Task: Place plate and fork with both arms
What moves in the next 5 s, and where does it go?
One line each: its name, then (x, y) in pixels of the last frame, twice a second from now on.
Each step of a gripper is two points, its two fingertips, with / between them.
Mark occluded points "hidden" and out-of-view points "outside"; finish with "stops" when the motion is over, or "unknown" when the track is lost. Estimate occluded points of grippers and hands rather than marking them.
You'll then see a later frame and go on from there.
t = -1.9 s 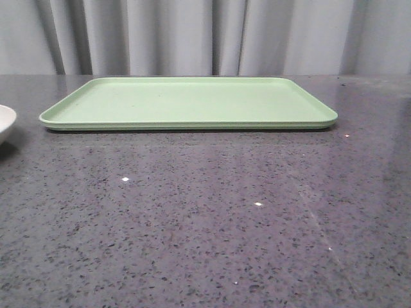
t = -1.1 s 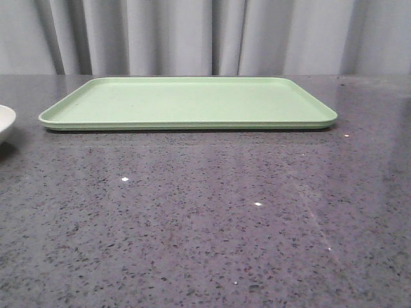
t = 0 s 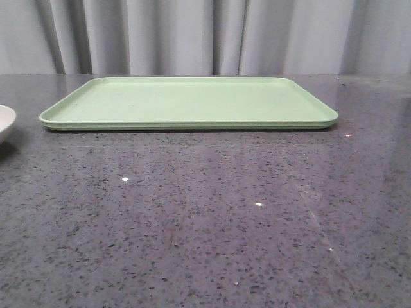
pale pink plate: (6, 122) (6, 122) (6, 122) (6, 122) (6, 122) (6, 122) (5, 121) (4, 120) (7, 125) (19, 117) (49, 55)

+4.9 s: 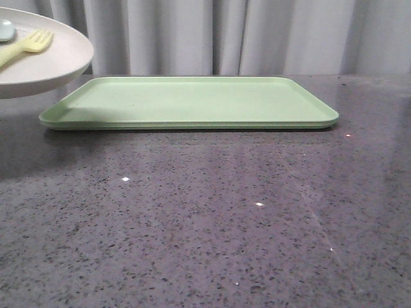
pale pink plate: (36, 53) (101, 61) (167, 69) (193, 76) (192, 86) (193, 93) (195, 97) stops
yellow fork: (21, 47) (97, 58) (174, 69) (204, 78) (203, 88) (205, 95) (208, 96) stops
light blue spoon: (5, 31) (79, 47) (153, 64) (182, 74) (182, 84) (183, 91) (184, 95) stops
robot's left gripper: outside (34, 34)/(36, 33) (119, 49)/(121, 48) (127, 67)/(129, 67) (128, 80)/(129, 79) (121, 86)/(135, 79) (98, 54)/(115, 48) outside outside outside outside
robot's right gripper: outside outside outside outside outside outside outside outside outside outside (217, 36)/(249, 38)

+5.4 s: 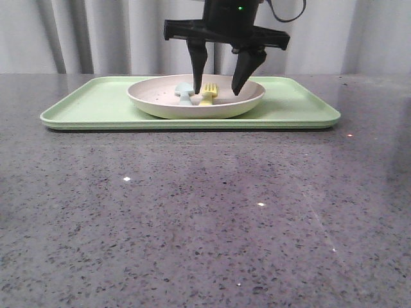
yellow fork: (208, 96) (208, 96) (211, 72) (224, 57) (253, 56) (283, 55) (282, 78) (276, 102) stops
robot's right gripper: (202, 83)/(234, 86) (201, 98)/(231, 100) (213, 97)/(218, 97) (221, 39)/(226, 40) (267, 8)/(272, 9) (283, 55)/(288, 56) (282, 66)/(287, 66) (275, 65)/(300, 67) (276, 58)/(301, 60) (308, 31)/(310, 31) (372, 23)/(373, 23)

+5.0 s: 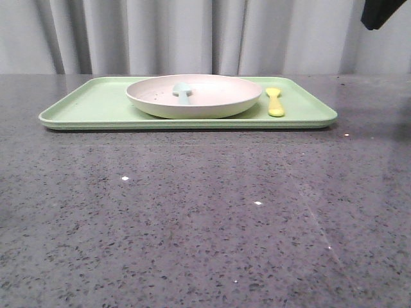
robot's right gripper: (372, 23)/(373, 23) outside outside outside stops

